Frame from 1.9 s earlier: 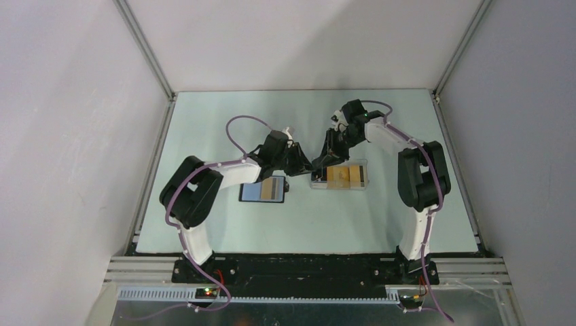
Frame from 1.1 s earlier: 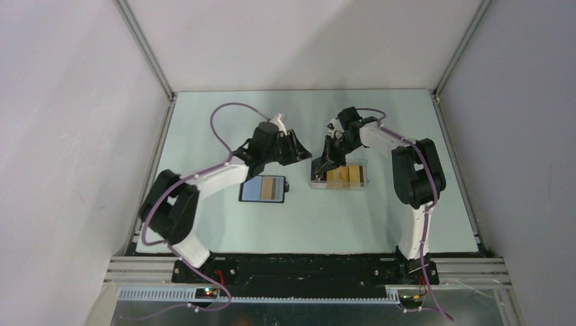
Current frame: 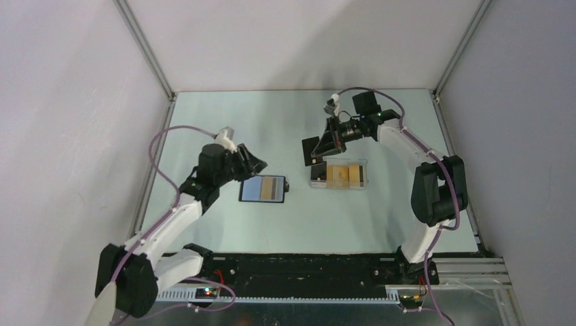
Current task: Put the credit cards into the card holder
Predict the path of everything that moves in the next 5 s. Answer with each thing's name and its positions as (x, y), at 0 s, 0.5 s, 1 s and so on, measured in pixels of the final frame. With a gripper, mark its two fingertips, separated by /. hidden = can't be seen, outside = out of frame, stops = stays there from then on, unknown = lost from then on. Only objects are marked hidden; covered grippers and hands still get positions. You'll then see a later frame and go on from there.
black credit card: (312, 150) (296, 166) (295, 160) (279, 166) (262, 182) (268, 192) (281, 188) (284, 184) (284, 184) (278, 193) (279, 190)
black card holder: (263, 188) (263, 188) (263, 188) (263, 188) (264, 188) (267, 187) (275, 182) (278, 180) (279, 181) (275, 187) (275, 187)
robot's left gripper: (258, 166)/(266, 163) (241, 200)/(246, 196) (239, 203)/(244, 198) (236, 185)/(242, 182) (239, 189)/(244, 188) (245, 187)/(248, 186) (249, 188)/(251, 187) (248, 184)/(253, 183) (252, 176)/(257, 175) stops
robot's right gripper: (312, 156)/(312, 156) (297, 171)/(297, 171) (295, 165)/(295, 165) (276, 170)/(276, 170) (256, 191)/(256, 191) (268, 197)/(268, 197) (282, 193)/(282, 193) (285, 187)/(285, 187) (286, 188)/(286, 188) (277, 197)/(277, 197) (280, 196)/(280, 196)

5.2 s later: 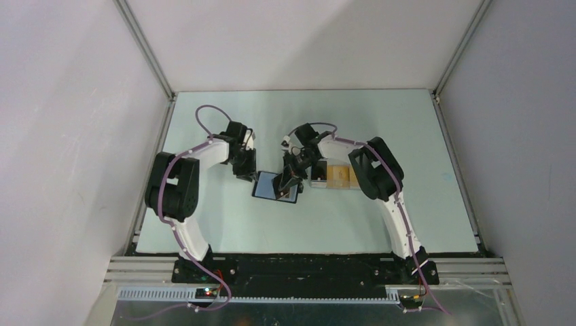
robot's right gripper: (280, 190)/(280, 190) (278, 186)/(278, 186) (279, 188)/(279, 188) (277, 185)/(277, 185) (275, 185)/(275, 185) (269, 184)/(279, 186) (271, 182)/(287, 183) (275, 183)/(291, 183) (276, 181)/(292, 181) (269, 182)/(284, 184) (264, 182)/(280, 185)

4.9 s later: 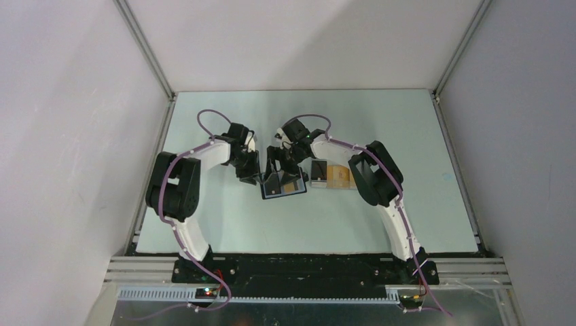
clear plastic card tray: (338, 175) (338, 175) (338, 175) (343, 174) (349, 174) stops
robot's left gripper: (257, 183)/(262, 182) (248, 177)/(255, 176) (252, 183)/(259, 180) (253, 182)/(260, 179) (255, 184)/(262, 180) (260, 182)/(266, 178) (264, 176)/(270, 173) (263, 176)/(269, 173) (247, 176)/(255, 172) (242, 171)/(250, 167) (246, 174)/(253, 170)
robot's right gripper: (264, 182)/(280, 185) (269, 180)/(286, 181) (287, 173)/(306, 171) (294, 171)/(313, 167) (302, 172)/(316, 169) (309, 177)/(311, 177) (306, 177)/(306, 177) (290, 169)/(290, 169) (273, 176)/(273, 176) (263, 176)/(279, 177) (283, 163)/(299, 167)

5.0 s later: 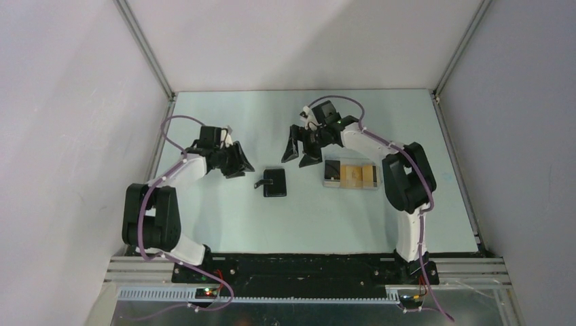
black card holder: (275, 182) (275, 183) (272, 181) (270, 179) (270, 170) (274, 162) (283, 154) (289, 153) stops
robot's left gripper: (245, 173)/(253, 169) (256, 179)/(262, 176) (262, 178)/(267, 175) (261, 176)/(267, 172) (246, 158)/(256, 153) (249, 159)/(262, 154) (256, 149)/(267, 146) (266, 141)/(273, 144) (282, 143)/(288, 145) (280, 142)/(287, 143) (288, 149)/(289, 149)
robot's right gripper: (282, 162)/(298, 166) (278, 180)/(290, 184) (272, 178)/(280, 183) (276, 178)/(276, 178) (277, 167)/(277, 167) (281, 164)/(281, 164) (292, 151)/(292, 151) (298, 151)/(298, 151) (294, 155)/(294, 155) stops

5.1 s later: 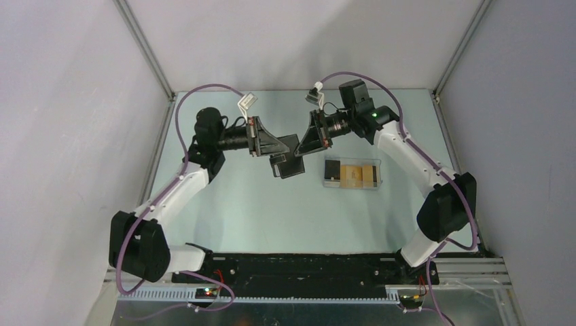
black card holder: (287, 157) (287, 157) (286, 149) (287, 148) (300, 149) (302, 156) (294, 176) (295, 174) (299, 166) (276, 153) (261, 143)
robot's left gripper: (289, 148)/(289, 148) (290, 148)/(290, 148) (288, 139)/(288, 139) (284, 130)/(287, 134) (272, 124)/(277, 134) (262, 127)/(265, 135) (286, 157)/(281, 161) (294, 168)/(293, 169) (296, 161)/(296, 161) (266, 142)/(268, 141) (253, 138)/(254, 136)
robot's right gripper: (295, 155)/(295, 155) (294, 153)/(299, 155) (288, 162)/(287, 162) (280, 159)/(280, 159) (297, 161)/(297, 161) (298, 167)/(298, 167) (295, 189)/(295, 188) (295, 189)/(295, 188) (292, 181)/(299, 174) (304, 157)/(326, 136) (278, 182)/(296, 154)

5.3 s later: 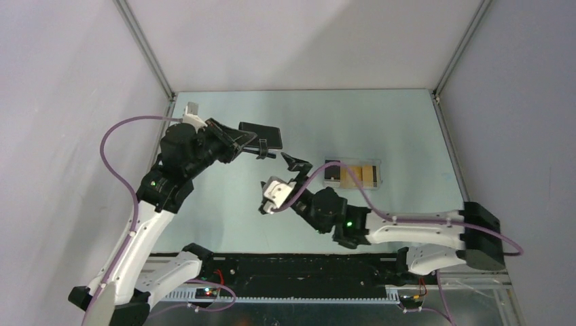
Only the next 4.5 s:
black card holder: (260, 140) (264, 140) (264, 141) (271, 135) (291, 137) (309, 143) (312, 139) (315, 135) (314, 135) (305, 139)
robot's left gripper: (254, 135)/(255, 134) (257, 138)/(258, 136) (260, 141)/(261, 140) (251, 145)/(262, 129) (248, 133)/(264, 130) (293, 134)/(300, 138) (299, 134)/(303, 135) (306, 135)/(309, 134) (312, 130)/(312, 130) (306, 134)/(306, 134)
robot's right gripper: (262, 180)/(281, 154) (254, 158)/(269, 144) (265, 141)/(272, 135) (270, 137)/(273, 134) (321, 120)/(324, 117) (304, 148)/(304, 147) (306, 142)/(306, 142) (310, 139)/(311, 139) (307, 140)/(308, 140) (317, 138)/(323, 137)

